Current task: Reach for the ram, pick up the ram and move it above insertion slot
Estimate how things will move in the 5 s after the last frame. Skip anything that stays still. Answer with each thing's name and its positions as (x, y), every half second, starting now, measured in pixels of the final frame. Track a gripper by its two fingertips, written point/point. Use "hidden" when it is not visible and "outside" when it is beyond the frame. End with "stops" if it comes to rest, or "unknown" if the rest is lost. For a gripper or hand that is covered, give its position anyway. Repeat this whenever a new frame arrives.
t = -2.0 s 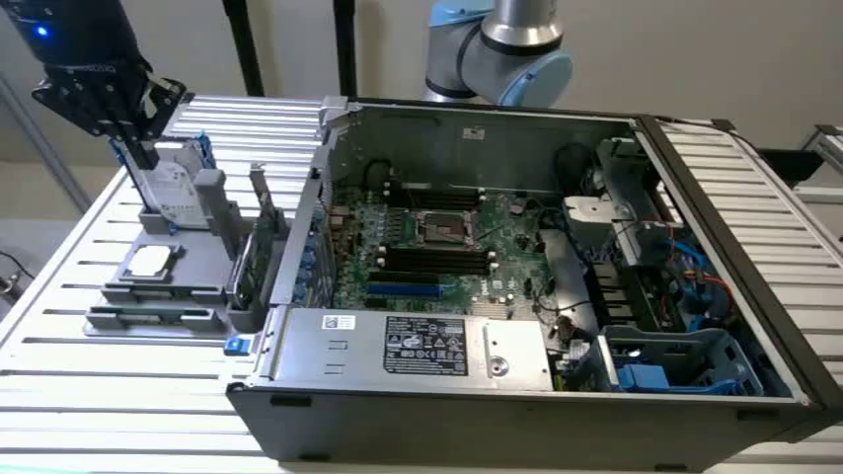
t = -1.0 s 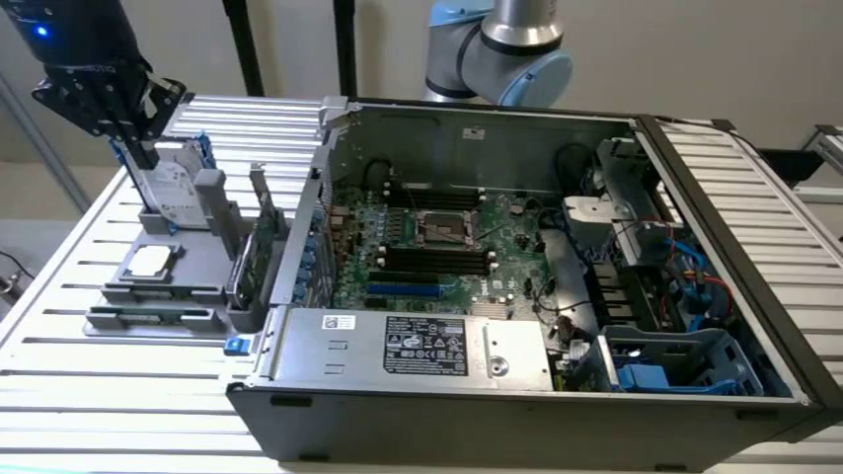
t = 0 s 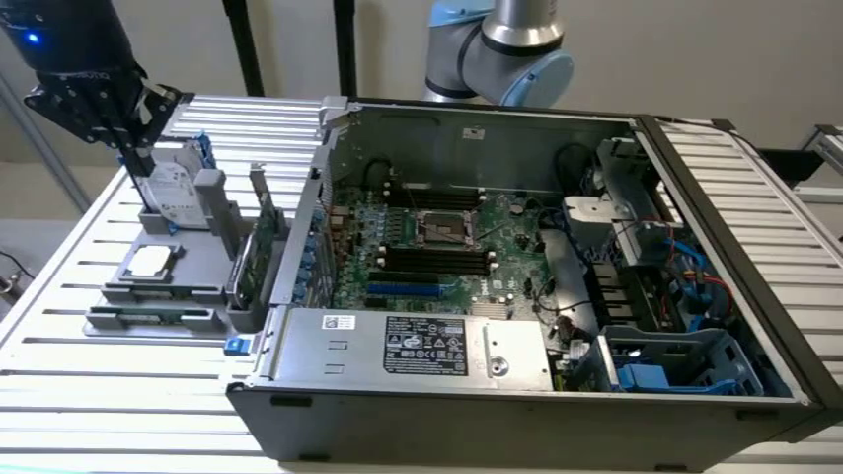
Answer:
gripper: (148, 171)/(148, 171) (139, 186)/(139, 186) (127, 201)/(127, 201) (114, 214)/(114, 214) (109, 217)/(108, 217) stops

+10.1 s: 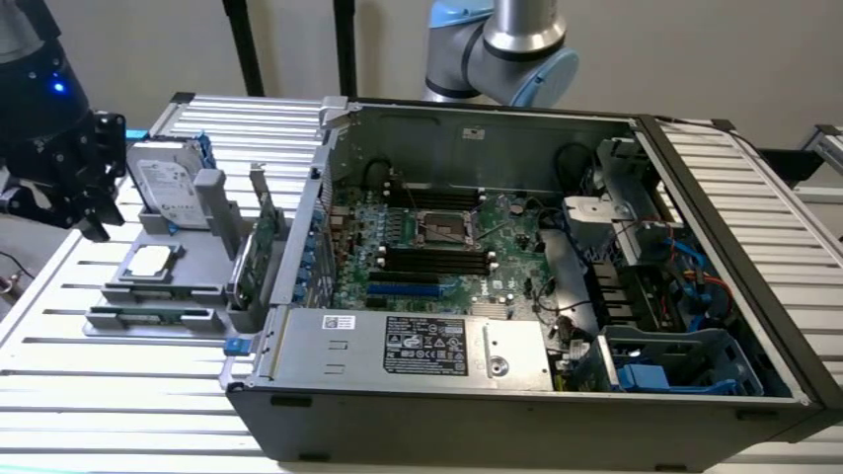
gripper: (113, 228)/(103, 238) (119, 221)/(97, 245) (123, 226)/(102, 250) (127, 232)/(107, 255) (131, 238)/(112, 261) (134, 243)/(116, 267) (137, 249)/(120, 273) (140, 255)/(124, 279) (143, 262)/(128, 286) (145, 269)/(130, 293) (148, 275)/(134, 298)

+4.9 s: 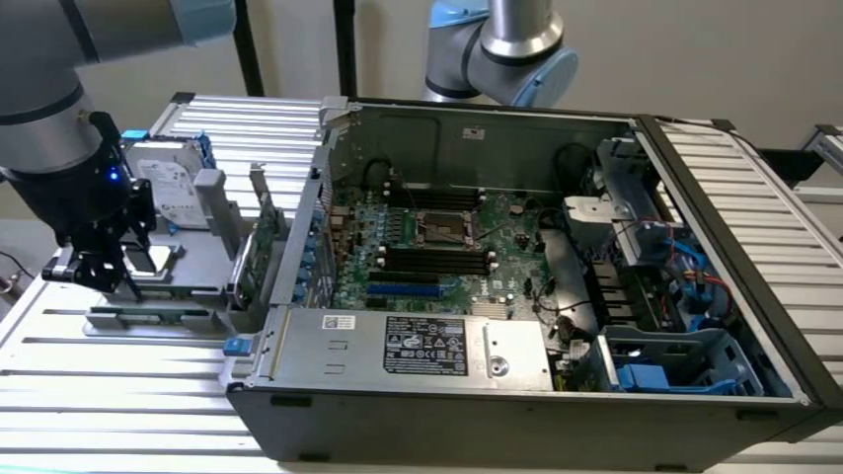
gripper: (147, 273)/(133, 297) (150, 279)/(136, 302) (153, 283)/(140, 307) (156, 288)/(143, 312) (157, 293)/(145, 316) (158, 297)/(145, 320) (159, 300)/(147, 324) (161, 303)/(148, 327) stops

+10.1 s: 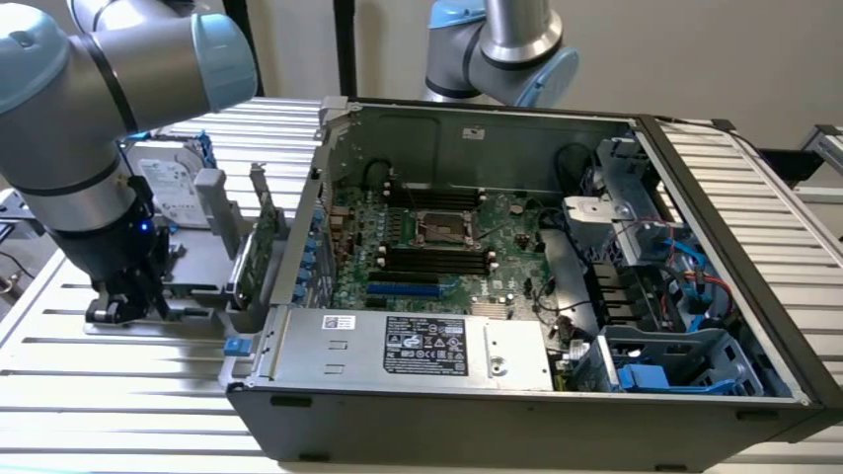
green RAM module: (153, 317) (151, 312) (149, 308) (147, 303) (144, 297) (137, 286) (136, 275) (138, 262) (144, 249) (158, 236) (170, 226)
gripper: (160, 316)/(158, 318) (158, 314)/(157, 316) (156, 311)/(155, 313) (153, 305)/(152, 308) (148, 298)/(147, 301) (144, 288)/(142, 290) (143, 276)/(142, 278) (145, 262)/(143, 265) (152, 249)/(151, 252) (167, 238)/(165, 241) (183, 225)/(182, 228)

